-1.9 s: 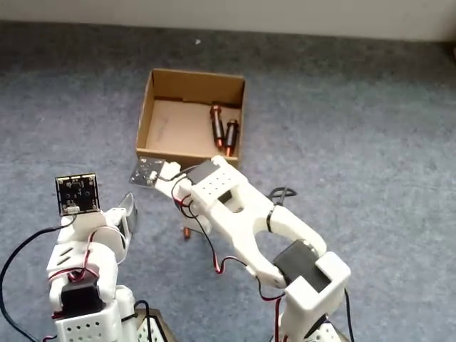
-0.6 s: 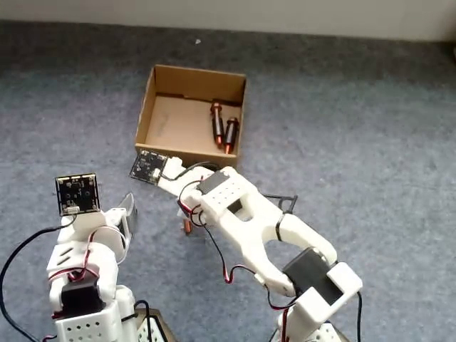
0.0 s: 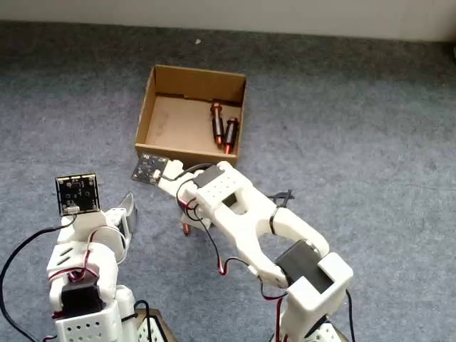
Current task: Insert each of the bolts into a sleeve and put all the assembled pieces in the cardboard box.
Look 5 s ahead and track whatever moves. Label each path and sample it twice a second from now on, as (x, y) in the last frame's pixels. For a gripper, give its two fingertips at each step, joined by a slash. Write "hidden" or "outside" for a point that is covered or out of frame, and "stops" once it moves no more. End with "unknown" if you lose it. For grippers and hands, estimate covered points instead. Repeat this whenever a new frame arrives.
copper bolt: (184, 210) (184, 210) (184, 210) (183, 210) (176, 209) stops
black sleeve: hidden hidden hidden hidden hidden hidden hidden hidden hidden (290, 208) (292, 197)
left gripper: (98, 196)/(131, 193) (98, 196)/(131, 193) (98, 196)/(131, 193) (98, 196)/(131, 193) (98, 196)/(131, 193) (98, 196)/(131, 193) (98, 196)/(131, 193) (98, 195)/(131, 192) (96, 193)/(129, 190) (95, 201)/(128, 201) (107, 211)/(141, 212)
right gripper: (195, 221)/(208, 200) (195, 220)/(209, 200) (196, 212)/(211, 193) (197, 217)/(211, 198) (192, 214)/(207, 195) (182, 220)/(198, 200) (186, 224)/(199, 206) (200, 222)/(209, 210) (244, 217)/(255, 207) (282, 211)/(298, 209) (283, 200)/(301, 198)

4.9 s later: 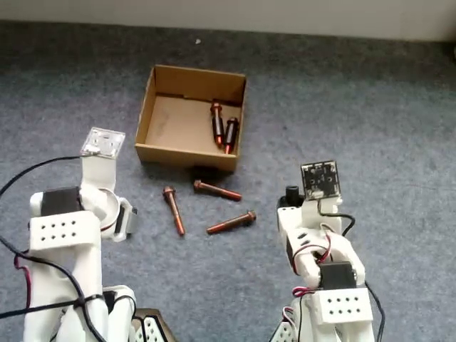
copper bolt: (175, 210) (175, 210) (177, 208) (174, 202) (164, 190) (157, 176) (163, 167) (170, 157) (174, 160) (180, 169) (207, 176)
black sleeve: (292, 197) (292, 197) (292, 197) (288, 200) (268, 207) (236, 210) (214, 202) (192, 193) (193, 194) (192, 195) (214, 193)
left gripper: (100, 212)/(134, 212) (157, 204)/(187, 208) (167, 201)/(186, 204) (169, 195)/(180, 196) (159, 184)/(172, 185) (151, 175)/(167, 175) (156, 164)/(174, 164) (161, 154)/(180, 152) (165, 156)/(187, 155) (172, 167)/(192, 168) (148, 178)/(175, 178)
right gripper: (283, 200)/(301, 198) (283, 200)/(301, 198) (283, 200)/(301, 198) (279, 203)/(296, 201) (259, 210)/(277, 207) (227, 214)/(244, 210) (205, 209)/(221, 197) (184, 204)/(198, 184) (185, 204)/(199, 184) (187, 205)/(198, 184) (207, 199)/(221, 185)

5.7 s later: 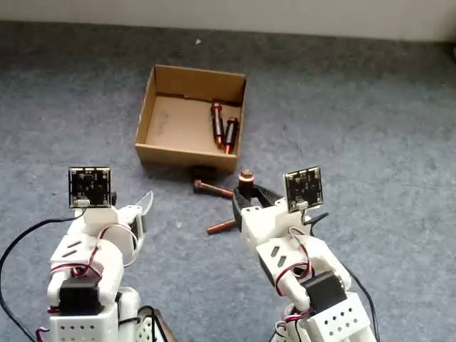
copper bolt with black sleeve: (217, 125) hidden hidden (200, 126) (179, 127) (169, 128) (164, 129) (162, 130) stops
copper bolt: (245, 187) (229, 150) (217, 120) hidden hidden hidden hidden hidden hidden (219, 143) (219, 143)
black sleeve: (245, 189) (229, 151) (217, 120) hidden hidden hidden hidden hidden hidden (218, 140) (218, 140)
left gripper: (114, 192)/(152, 191) (113, 202)/(149, 201) (113, 209)/(147, 209) stops
right gripper: (236, 190)/(254, 186) (220, 154)/(238, 150) (209, 128)/(229, 123) (203, 168)/(229, 161) (195, 188)/(221, 181) (195, 180)/(217, 175) (199, 185)/(218, 180) (209, 201)/(228, 195) (223, 217)/(242, 211) (236, 232)/(255, 227) (243, 239)/(262, 234)

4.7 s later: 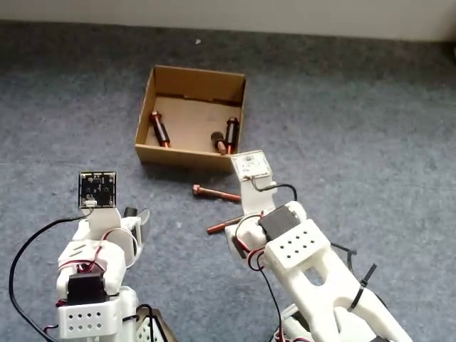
black sleeve: hidden hidden hidden hidden (258, 242) (257, 251) (257, 253) hidden hidden hidden hidden
left gripper: (113, 209)/(148, 209) (113, 209)/(148, 209) (113, 209)/(148, 209) (113, 209)/(148, 209) (113, 209)/(148, 209) (113, 209)/(148, 209) (113, 209)/(148, 209) (113, 209)/(148, 209) (113, 209)/(148, 208) (113, 209)/(149, 209) (122, 206)/(156, 207)
right gripper: (242, 239)/(261, 233) (244, 238)/(263, 235) (246, 238)/(265, 237) (249, 241)/(268, 241) (256, 231)/(279, 238) (264, 221)/(289, 226) (266, 233)/(293, 232) (255, 252)/(277, 238) (249, 260)/(263, 243) (258, 241)/(270, 230) (278, 208)/(293, 206)

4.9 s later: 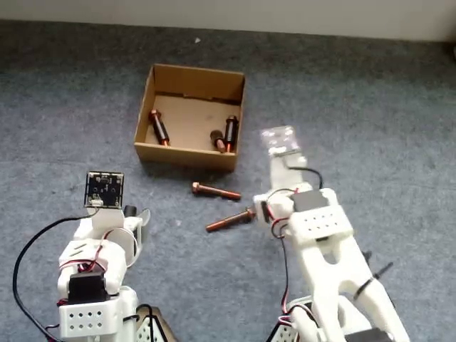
copper bolt: (231, 220) (231, 220) (231, 220) hidden hidden hidden hidden (235, 202) (216, 182) (186, 159) (168, 148)
black sleeve: hidden hidden hidden hidden hidden hidden hidden hidden (276, 181) (248, 185) (217, 197)
left gripper: (114, 209)/(149, 209) (154, 191)/(185, 199) (213, 199)/(236, 219) (227, 204)/(246, 225) (230, 205)/(246, 225) (230, 205)/(245, 225) (235, 209)/(245, 224) (235, 201)/(243, 211) (212, 173)/(223, 179) (179, 151)/(195, 153) (160, 141)/(178, 141)
right gripper: (268, 214)/(282, 210) (320, 185)/(334, 189) (328, 177)/(342, 182) (330, 175)/(343, 180) (330, 175)/(343, 180) (330, 175)/(343, 180) (330, 175)/(343, 180) (323, 171)/(337, 175) (287, 175)/(304, 178) (238, 186)/(256, 183) (207, 199)/(225, 191)

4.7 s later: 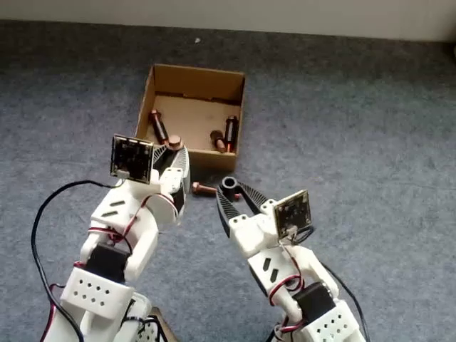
copper bolt: (174, 152) (164, 145) (180, 158) (196, 172) (208, 182) (213, 183) (218, 190) (226, 192) (237, 192) (231, 164) (223, 127)
black sleeve: (229, 188) (209, 203) (210, 204) (212, 204) (214, 204) (217, 204) (220, 201) (227, 196) (238, 197) (231, 168) (223, 128)
left gripper: (167, 145)/(185, 146) (155, 139)/(173, 137) (172, 152)/(190, 152) (188, 164)/(207, 166) (201, 173)/(219, 177) (203, 172)/(222, 180) (190, 172)/(210, 182) (145, 181)/(166, 185) (101, 194)/(125, 193) (103, 200)/(128, 201) (109, 201)/(133, 202)
right gripper: (219, 190)/(238, 184) (199, 204)/(217, 195) (202, 206)/(218, 195) (204, 208)/(220, 195) (207, 209)/(222, 194) (209, 208)/(224, 193) (211, 201)/(228, 191) (217, 195)/(236, 188) (228, 195)/(247, 189) (221, 167)/(241, 162) (215, 129)/(233, 124)

